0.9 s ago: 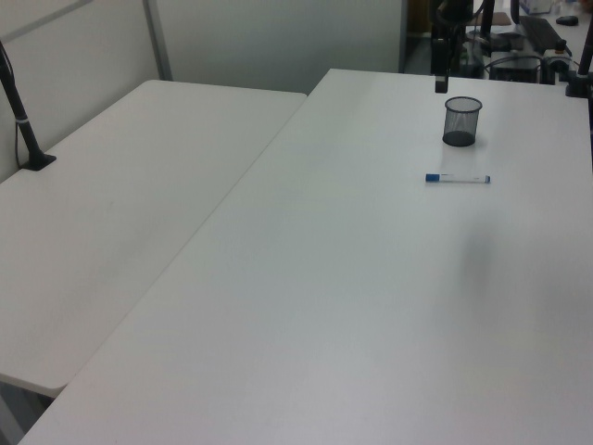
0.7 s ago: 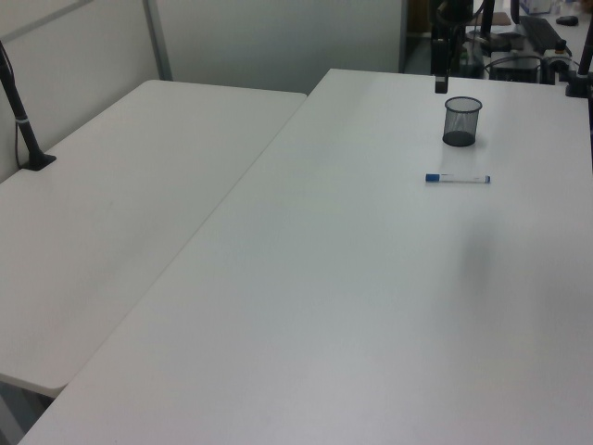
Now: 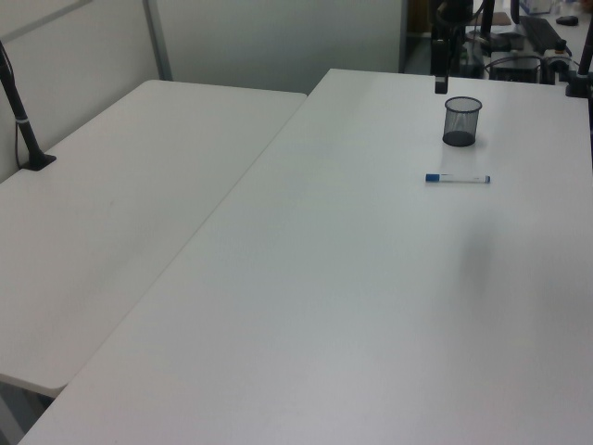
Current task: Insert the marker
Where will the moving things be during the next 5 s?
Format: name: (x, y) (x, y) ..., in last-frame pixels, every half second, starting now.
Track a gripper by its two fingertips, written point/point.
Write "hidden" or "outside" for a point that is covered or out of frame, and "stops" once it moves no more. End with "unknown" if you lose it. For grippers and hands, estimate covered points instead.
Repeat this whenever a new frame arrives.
white marker with blue cap: (458, 178) (458, 178) (458, 178) (458, 178) (458, 178) (459, 177) (457, 177) (447, 137) (446, 90) (446, 81) (448, 95)
gripper: (453, 72)/(442, 92) (447, 75)/(436, 95) (457, 85)/(452, 103) (448, 121)/(444, 140) (446, 159)/(442, 175) (442, 174)/(441, 179) (438, 175)/(438, 179) (428, 135)/(427, 139) (429, 81)/(427, 84) (431, 63)/(428, 66) (435, 83)/(432, 87)

